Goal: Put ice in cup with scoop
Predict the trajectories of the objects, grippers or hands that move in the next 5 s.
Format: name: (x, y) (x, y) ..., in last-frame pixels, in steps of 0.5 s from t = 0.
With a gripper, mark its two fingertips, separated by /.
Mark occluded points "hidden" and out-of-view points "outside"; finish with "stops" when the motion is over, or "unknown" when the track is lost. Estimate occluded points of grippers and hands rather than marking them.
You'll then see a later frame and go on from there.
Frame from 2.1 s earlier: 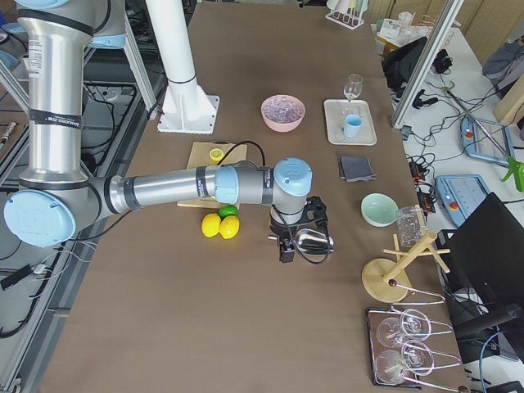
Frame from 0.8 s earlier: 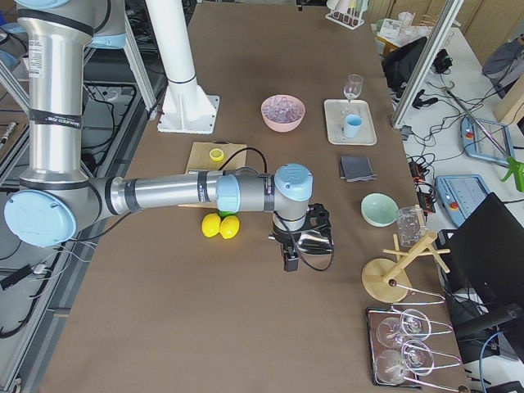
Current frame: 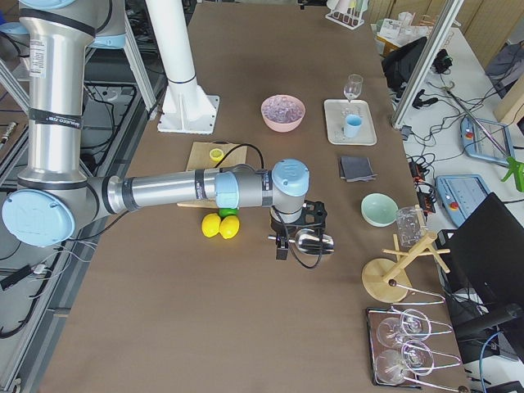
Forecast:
metal scoop: (308, 242) (308, 242) (308, 242) (308, 242) (308, 242) (308, 238) (307, 218) (307, 198) (307, 171) (305, 145) (299, 127)
robot's left gripper: (308, 3)/(302, 11) (310, 19)/(300, 25) (307, 32)/(294, 37) (299, 55)/(282, 58) (294, 72)/(277, 73) (288, 87)/(271, 86) (288, 95)/(271, 93) (291, 102)/(274, 101) stops
robot's right gripper: (281, 229)/(280, 255) (283, 219)/(280, 242) (284, 225)/(280, 246) (283, 232)/(280, 251) (282, 233)/(280, 244) (276, 235)/(275, 242) (273, 224)/(273, 229) (279, 209)/(282, 213) (284, 185)/(288, 189) (289, 158)/(294, 160) (285, 132)/(290, 134)

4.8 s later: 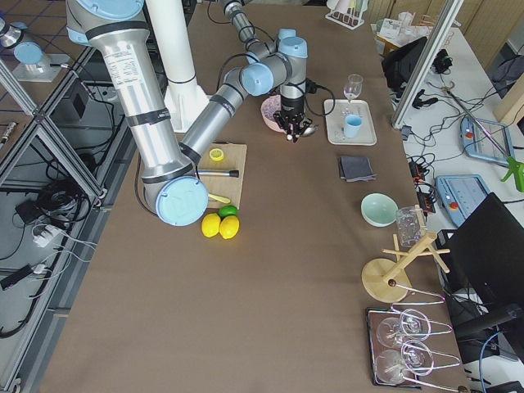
metal scoop: (304, 130) (293, 122) (283, 115) (282, 114) (281, 112) (281, 112) (281, 114) stops
robot's right gripper: (289, 140)/(294, 142) (280, 125)/(285, 126) (274, 118)/(279, 118) (273, 109)/(278, 109) (273, 107)/(278, 107) (275, 112)/(280, 112) (276, 114)/(280, 114) (276, 119)/(281, 119) (274, 126)/(279, 126) (272, 129)/(277, 129) (272, 132)/(276, 132)

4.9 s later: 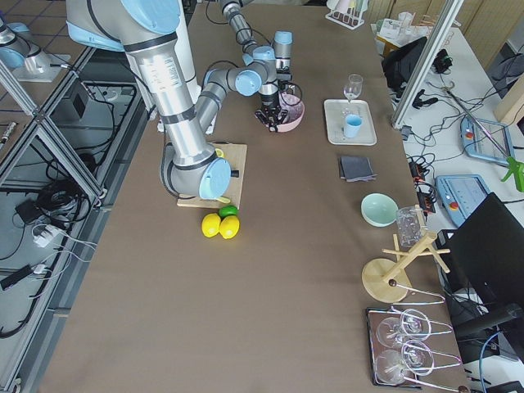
metal scoop: (282, 117) (286, 115) (289, 113) (292, 112) (294, 110) (302, 109) (310, 109) (320, 111) (332, 114) (343, 118) (344, 117)
robot's left gripper: (287, 108)/(270, 107) (287, 107)/(270, 106) (288, 107)/(271, 106) (288, 107)/(271, 106) (288, 106)/(271, 106) (289, 107)/(271, 106) (288, 105)/(271, 105) (289, 94)/(272, 94) (291, 70)/(275, 71) (306, 30)/(295, 35) outside
robot's right gripper: (271, 132)/(276, 132) (275, 133)/(279, 133) (276, 130)/(280, 130) (275, 130)/(280, 132) (276, 128)/(280, 130) (275, 125)/(279, 127) (285, 124)/(288, 126) (311, 123)/(314, 126) (324, 122)/(328, 124) (327, 123)/(331, 126) (330, 121)/(334, 123)

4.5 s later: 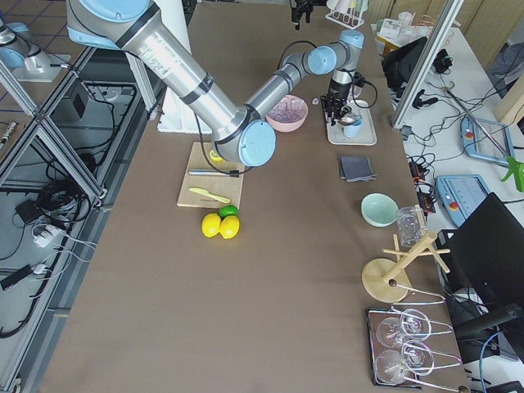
metal scoop: (344, 118) (344, 117) (344, 117) (342, 125) (335, 153) (328, 180) (321, 203) (314, 226) (309, 243) stops
robot's left gripper: (307, 26)/(297, 32) outside outside outside outside outside outside stops
robot's right gripper: (328, 123)/(331, 126) (330, 121)/(334, 123) (329, 119)/(333, 121) (328, 118)/(332, 120) (320, 136)/(324, 138) (298, 181)/(299, 185) (280, 218)/(280, 223) (277, 233)/(276, 239) (275, 238)/(275, 243) (276, 232)/(275, 246) (274, 219)/(273, 242)

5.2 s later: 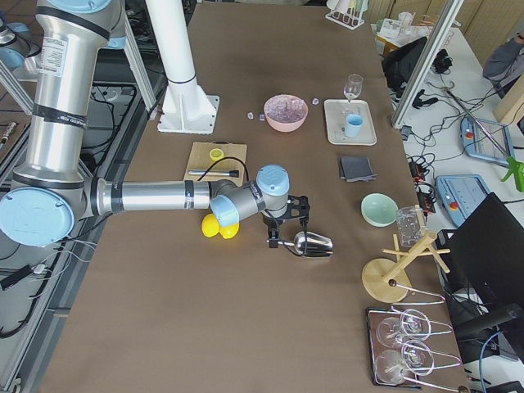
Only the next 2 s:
robot's right gripper: (274, 220)/(274, 244) (271, 230)/(271, 258) (264, 238)/(264, 267) (263, 240)/(263, 269) (264, 243)/(264, 272)

